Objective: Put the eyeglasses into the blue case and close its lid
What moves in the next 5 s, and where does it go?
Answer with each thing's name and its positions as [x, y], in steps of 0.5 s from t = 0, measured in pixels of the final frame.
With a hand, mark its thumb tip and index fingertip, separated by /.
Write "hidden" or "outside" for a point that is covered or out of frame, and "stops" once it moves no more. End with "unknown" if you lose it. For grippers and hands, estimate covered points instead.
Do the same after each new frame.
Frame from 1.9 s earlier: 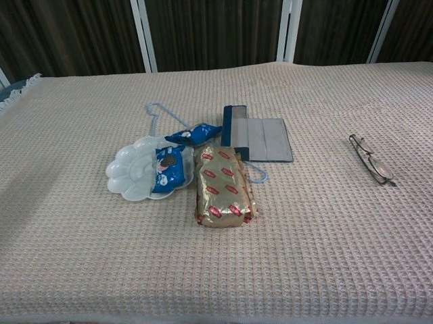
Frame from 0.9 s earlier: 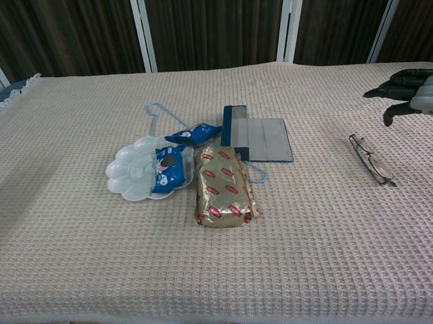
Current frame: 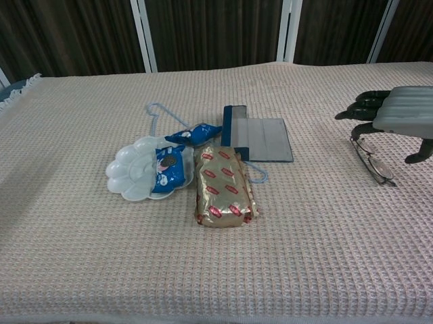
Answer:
thin-framed eyeglasses: [373, 161] [390, 167] [392, 169] [392, 169] [403, 177] [404, 174] [392, 163] [353, 132] [304, 122] [270, 125] [256, 133]
five-fingered robot hand: [407, 161]/[354, 140] [432, 170]/[378, 146] [423, 169]/[373, 146] [413, 178]/[371, 162] [415, 181]/[399, 172] [417, 176]/[404, 169] [400, 159]/[395, 156] [359, 128]/[356, 126] [310, 118]/[306, 115] [274, 120]/[269, 118] [257, 127]/[250, 124]

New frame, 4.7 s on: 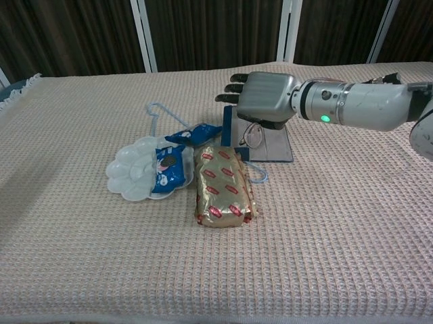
thin-framed eyeglasses: [258, 129] [254, 135] [254, 135] [254, 135] [254, 135] [254, 135] [254, 135] [250, 135] [243, 134] [238, 134] [235, 134]
five-fingered robot hand: [262, 124]/[256, 121] [254, 130]/[246, 127] [265, 126]/[234, 113] [292, 126]/[247, 91] [280, 132]/[233, 92] [270, 136]/[222, 96] [258, 134]/[210, 94] [248, 133]/[201, 93] [241, 133]/[194, 95] [236, 133]/[187, 97] [233, 132]/[184, 92]

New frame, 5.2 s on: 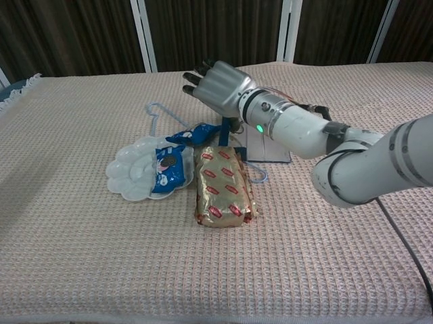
thin-framed eyeglasses: [234, 134] [234, 134] [234, 134] [234, 134] [234, 134] [234, 134] [233, 134] [233, 134] [232, 134] [230, 133] [226, 131]
blue eyeglass case: [253, 137] [253, 137] [253, 137] [253, 137] [253, 137] [252, 137] [251, 136] [250, 136] [250, 136] [248, 135] [241, 132]
five-fingered robot hand: [232, 131]/[183, 89] [259, 133]/[224, 99] [292, 150]/[270, 130] [300, 156]/[281, 140] [296, 156]/[278, 144] [291, 155]/[275, 145] [290, 155]/[274, 144] [290, 154]/[273, 142] [289, 154]/[275, 143] [285, 152]/[272, 140] [278, 143]/[268, 134]

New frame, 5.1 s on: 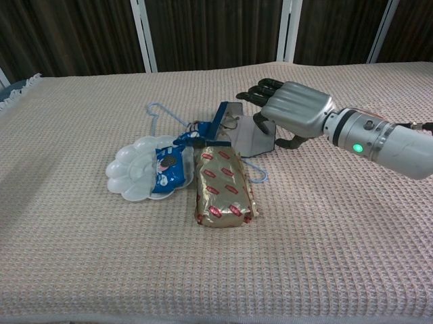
thin-framed eyeglasses: [225, 130] [224, 130] [224, 130] [232, 131] [263, 138] [303, 155] [311, 161] [297, 148] [293, 146] hidden hidden
blue eyeglass case: [240, 132] [235, 130] [235, 130] [244, 130] [275, 137] [318, 157] [318, 160] [303, 148] [299, 145] [297, 142] [296, 139]
five-fingered robot hand: [277, 142]/[267, 133] [265, 134]/[256, 127] [262, 139]/[254, 133] [276, 139]/[270, 133] [309, 146]/[302, 139] [358, 172]/[349, 164] [348, 167]/[345, 160] [316, 148]/[316, 142] [304, 145]/[302, 139] [294, 137]/[290, 129] [288, 126]/[256, 103]

